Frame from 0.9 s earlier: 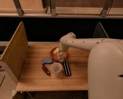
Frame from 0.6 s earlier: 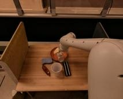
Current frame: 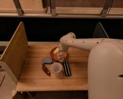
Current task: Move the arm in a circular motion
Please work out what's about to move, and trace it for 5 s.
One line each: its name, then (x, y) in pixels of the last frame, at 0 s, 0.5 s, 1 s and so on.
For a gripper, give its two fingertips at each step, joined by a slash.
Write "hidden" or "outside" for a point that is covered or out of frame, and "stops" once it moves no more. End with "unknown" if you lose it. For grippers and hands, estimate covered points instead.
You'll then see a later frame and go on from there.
robot's right gripper: (55, 54)/(67, 52) (55, 54)/(67, 52) (55, 54)/(67, 52) (57, 48)/(68, 46) (49, 47)/(59, 43) (43, 55)/(53, 48) (52, 56)/(64, 51) (58, 49)/(69, 45) (46, 50)/(57, 45) (44, 57)/(55, 52) (58, 56)/(71, 54)

